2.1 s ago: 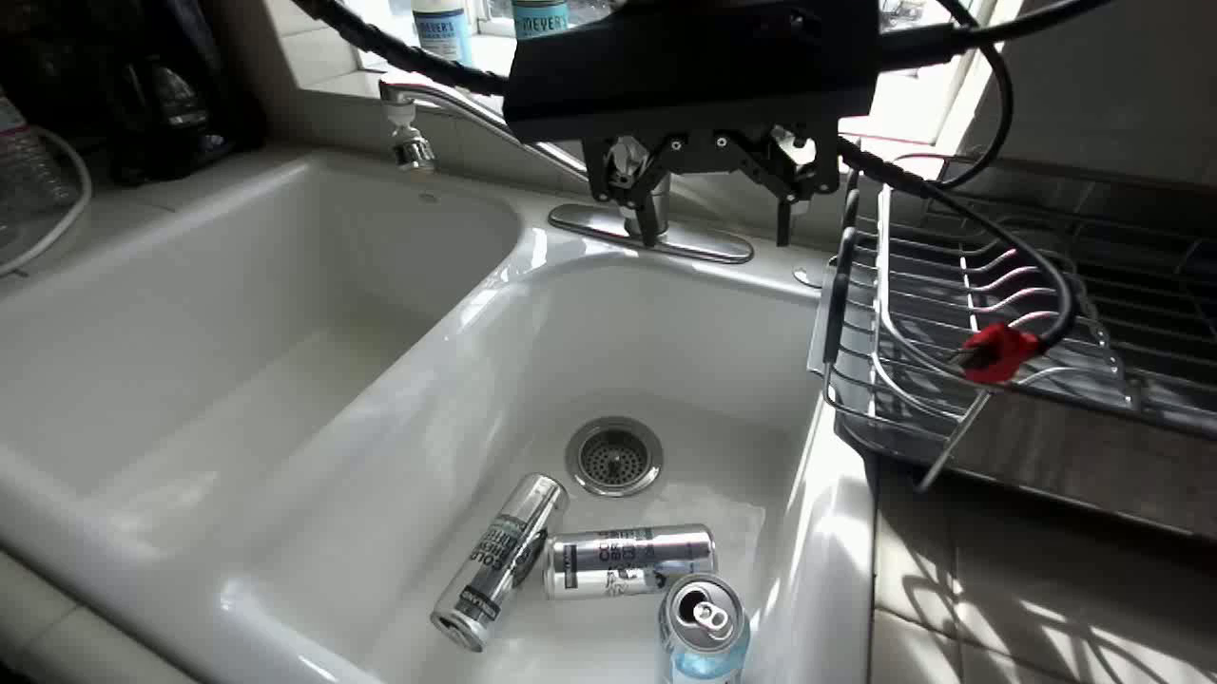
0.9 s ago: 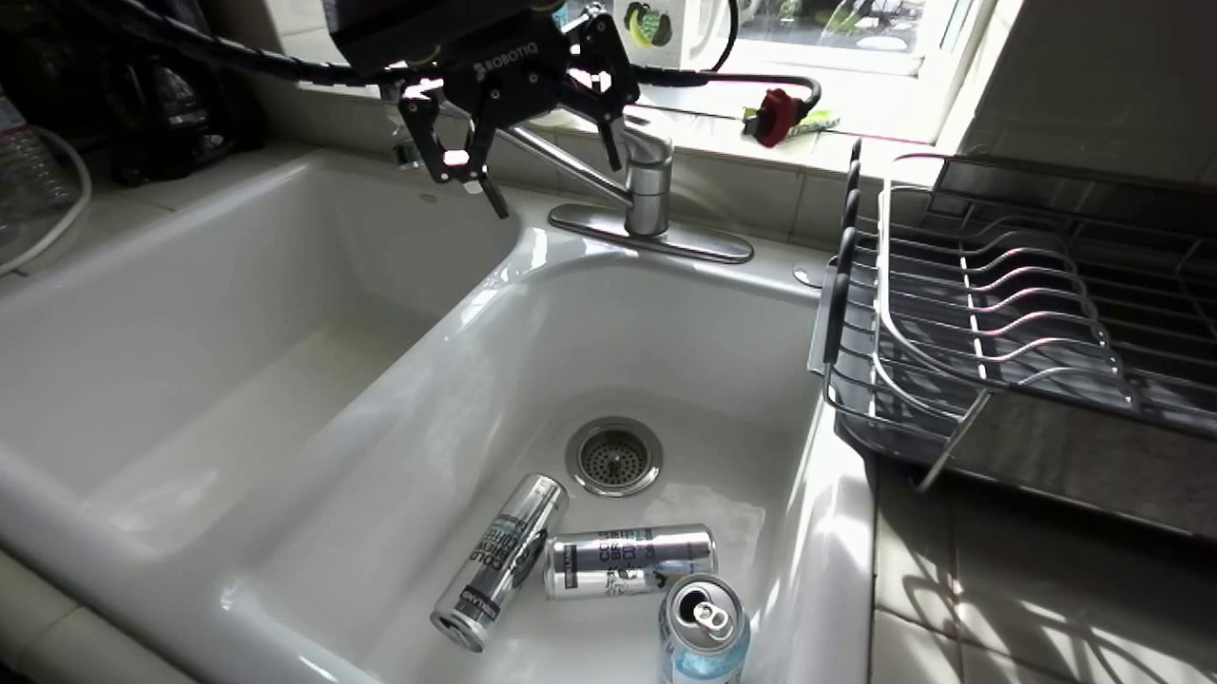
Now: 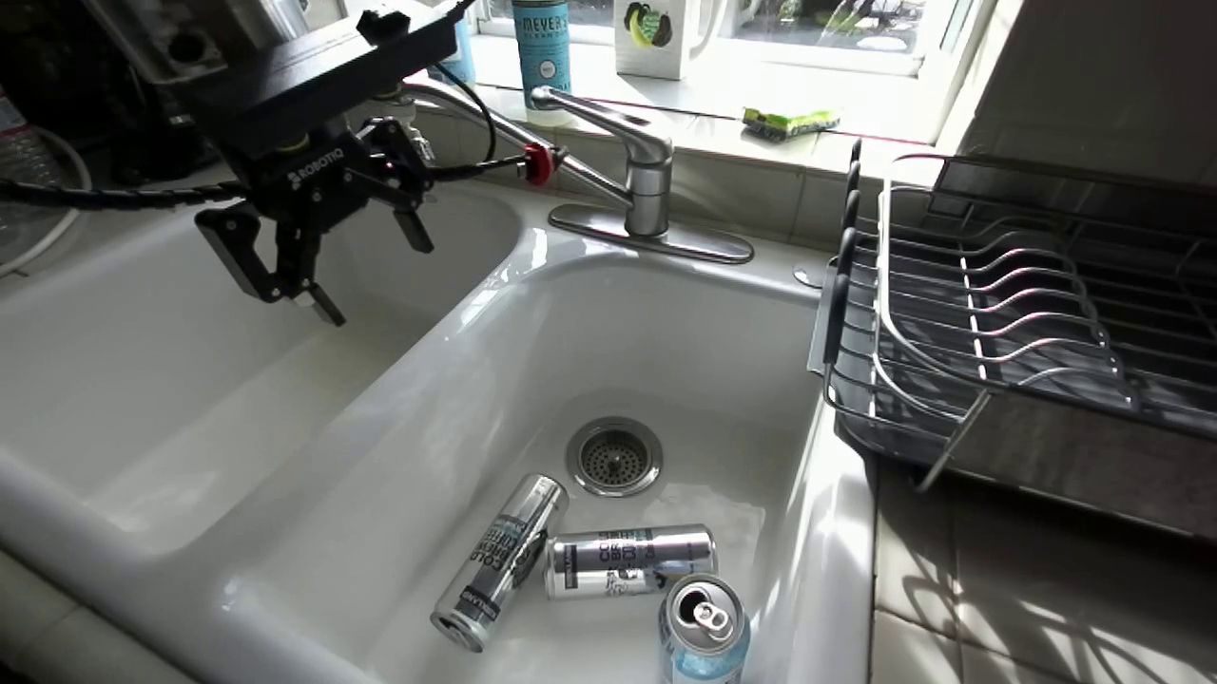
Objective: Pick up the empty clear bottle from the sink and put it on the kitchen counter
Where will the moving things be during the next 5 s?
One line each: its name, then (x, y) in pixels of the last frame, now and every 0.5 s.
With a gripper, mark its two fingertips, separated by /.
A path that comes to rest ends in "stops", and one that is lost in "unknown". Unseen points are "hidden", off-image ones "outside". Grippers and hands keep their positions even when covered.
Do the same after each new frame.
black two-finger gripper: (340, 323)/(426, 249) (324, 326)/(407, 252) (222, 344)/(302, 276) (196, 371)/(279, 307) (199, 380)/(280, 317) (221, 394)/(298, 332) (252, 419)/(321, 356) (279, 447)/(335, 383) (283, 466)/(334, 403) (271, 495)/(320, 433) (259, 510)/(300, 453)

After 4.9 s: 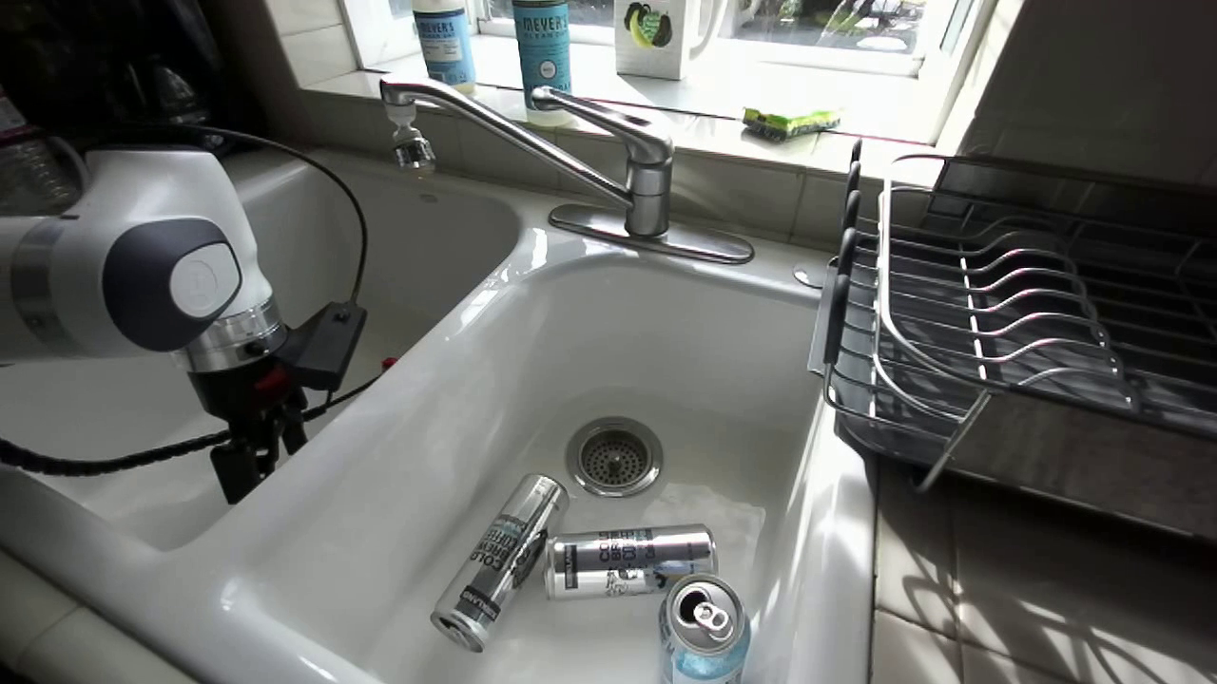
empty clear plastic bottle: hidden hidden hidden (290, 438) (287, 391) hidden hidden hidden hidden hidden hidden
black two-finger gripper: (257, 513)/(300, 452) (266, 504)/(300, 456) (273, 490)/(296, 454) (270, 450)/(288, 419) (264, 410)/(283, 380) outside outside outside outside outside outside

